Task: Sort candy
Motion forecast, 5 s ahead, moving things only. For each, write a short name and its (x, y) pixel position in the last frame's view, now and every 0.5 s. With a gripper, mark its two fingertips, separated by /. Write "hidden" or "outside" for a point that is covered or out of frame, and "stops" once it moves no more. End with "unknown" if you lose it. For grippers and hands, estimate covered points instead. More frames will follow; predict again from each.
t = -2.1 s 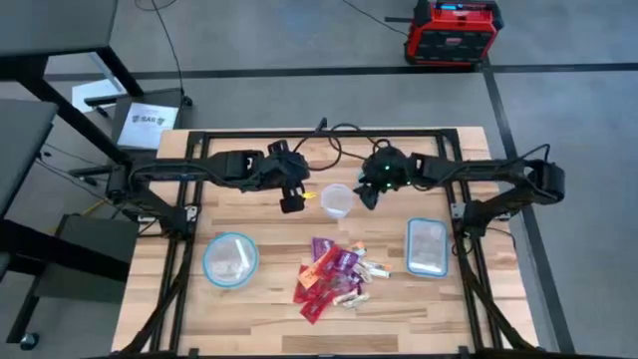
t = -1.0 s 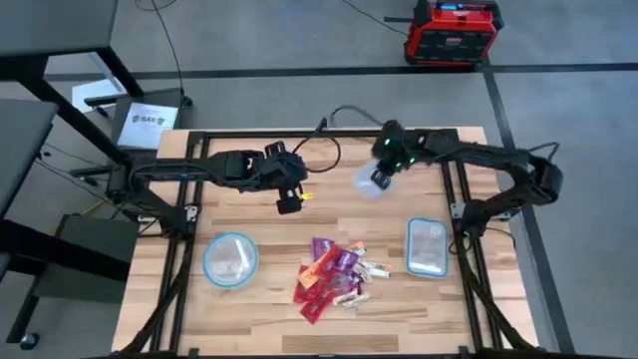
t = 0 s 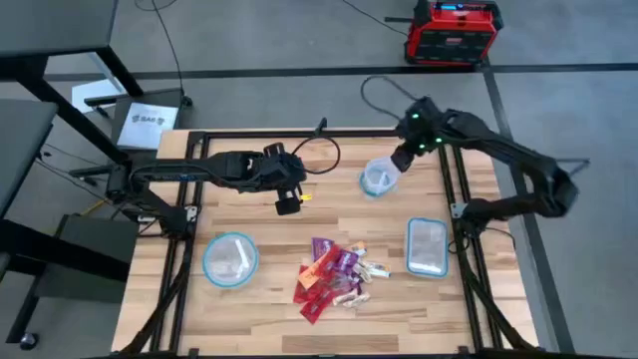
round container with blue-rimmed lid: (230, 260) (230, 260) (230, 260) (229, 260) (247, 249) (274, 229) (275, 226) (284, 224) (290, 222) (293, 222) (297, 221)
left gripper: (302, 198)/(300, 186) (300, 207)/(299, 194) (271, 237)/(272, 222) (243, 264)/(246, 251) (251, 264)/(253, 257) (272, 248)/(274, 241) (264, 247)/(268, 238) (272, 242)/(275, 234) (284, 235)/(284, 227) (292, 231)/(292, 223) (301, 228)/(300, 222)
right gripper: (392, 156)/(405, 168) (392, 160)/(390, 172) (371, 186)/(369, 199) (354, 207)/(354, 220) (351, 210)/(352, 223) (345, 210)/(346, 223) (321, 207)/(322, 220) (310, 216)/(311, 230) (315, 231)/(317, 245) (315, 237)/(317, 250) (311, 240)/(312, 251)

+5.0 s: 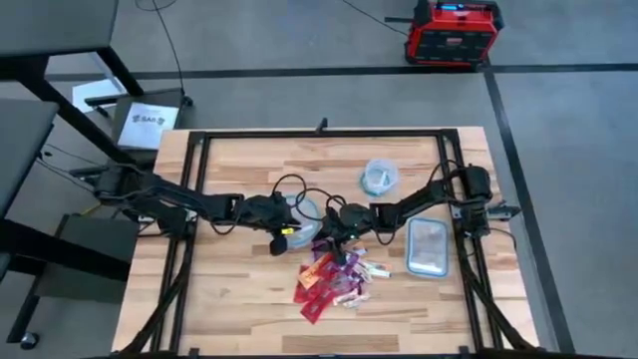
round container with blue-rimmed lid: (297, 221) (299, 219) (295, 221) (296, 221) (300, 221) (300, 224) (298, 226) (309, 232) (316, 232) (317, 227) (318, 223)
purple candy packet: (323, 250) (323, 250) (323, 250) (323, 250) (323, 250) (324, 250) (327, 251) (338, 250) (346, 248) stops
left gripper: (301, 228)/(300, 222) (310, 227)/(309, 222) (310, 229)/(309, 223) (312, 229)/(311, 223) (315, 229)/(314, 223) (304, 228)/(304, 218) (280, 222)/(279, 209) (277, 234)/(278, 222) (283, 243)/(286, 231) (288, 242)/(290, 230) (293, 240)/(295, 229)
right gripper: (311, 240)/(312, 251) (317, 240)/(317, 251) (328, 238)/(330, 249) (310, 242)/(306, 252) (312, 247)/(309, 258) (316, 248)/(319, 258) (318, 232)/(320, 245) (319, 209)/(319, 223) (320, 201)/(319, 215) (321, 206)/(321, 220) (323, 212)/(323, 226)

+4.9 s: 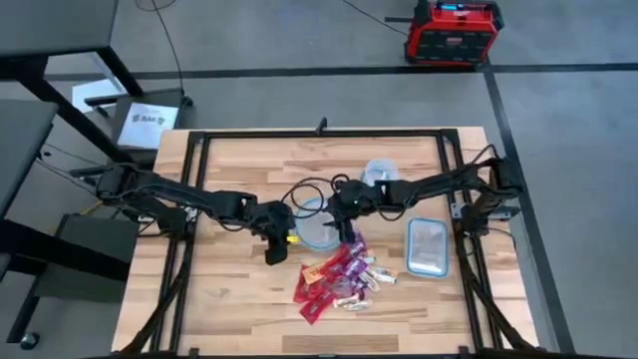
left gripper: (292, 240)/(294, 229) (296, 238)/(298, 227) (301, 235)/(301, 224) (304, 233)/(304, 222) (308, 231)/(307, 222) (311, 230)/(309, 223) (311, 232)/(310, 224) (311, 234)/(310, 226) (315, 234)/(314, 227) (325, 235)/(324, 229) (325, 234)/(325, 228)
right gripper: (322, 210)/(322, 224) (328, 220)/(328, 234) (334, 230)/(334, 243) (340, 234)/(340, 247) (346, 231)/(345, 245) (349, 228)/(348, 243) (345, 226)/(344, 241) (341, 224)/(340, 239) (331, 231)/(329, 245) stops

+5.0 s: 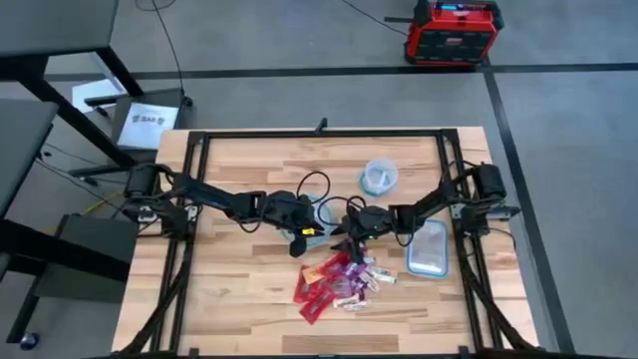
right gripper: (330, 234)/(330, 248) (330, 234)/(329, 248) (330, 233)/(328, 247) (328, 235)/(327, 249) (326, 244)/(330, 258) (325, 242)/(327, 256) (327, 236)/(328, 250) (328, 230)/(327, 244) (322, 237)/(323, 250) (322, 240)/(323, 253) (312, 244)/(312, 258)

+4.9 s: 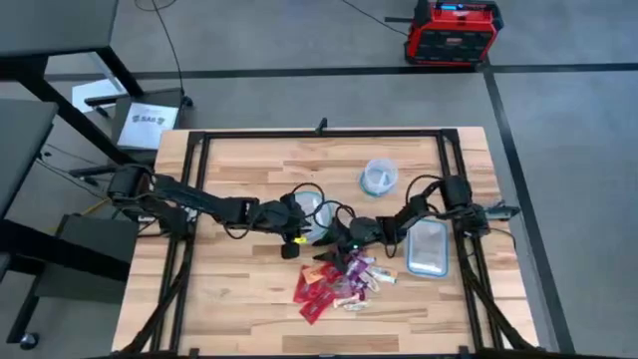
round container with blue-rimmed lid: (308, 217) (307, 216) (306, 217) (304, 216) (302, 215) (301, 216) (294, 213) stops
left gripper: (312, 230)/(312, 223) (319, 230)/(319, 224) (313, 228)/(312, 222) (302, 222)/(302, 215) (292, 215)/(291, 207) (282, 211)/(281, 203) (282, 213)/(281, 205) (283, 216)/(282, 208) stops
right gripper: (311, 244)/(312, 258) (314, 242)/(312, 255) (317, 243)/(316, 257) (320, 240)/(320, 255) (323, 237)/(325, 253) (314, 248)/(316, 263) stops

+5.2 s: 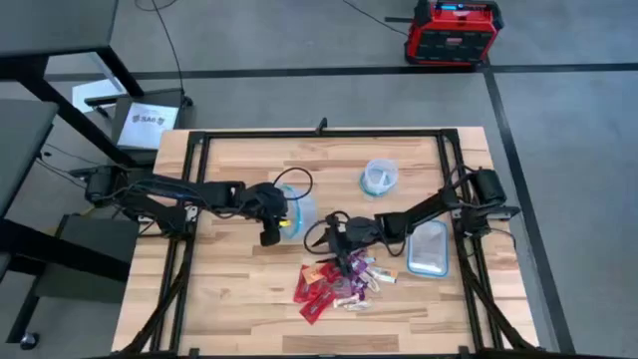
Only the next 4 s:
round container with blue-rimmed lid: (294, 212) (300, 205) (305, 197) (309, 192) stops
left gripper: (285, 220)/(284, 212) (298, 209)/(297, 201) (308, 200)/(306, 192) (309, 200)/(307, 191) (305, 204)/(304, 194) stops
right gripper: (311, 246)/(316, 261) (311, 242)/(315, 258) (311, 240)/(314, 256) (318, 238)/(320, 253) (325, 233)/(326, 248) stops

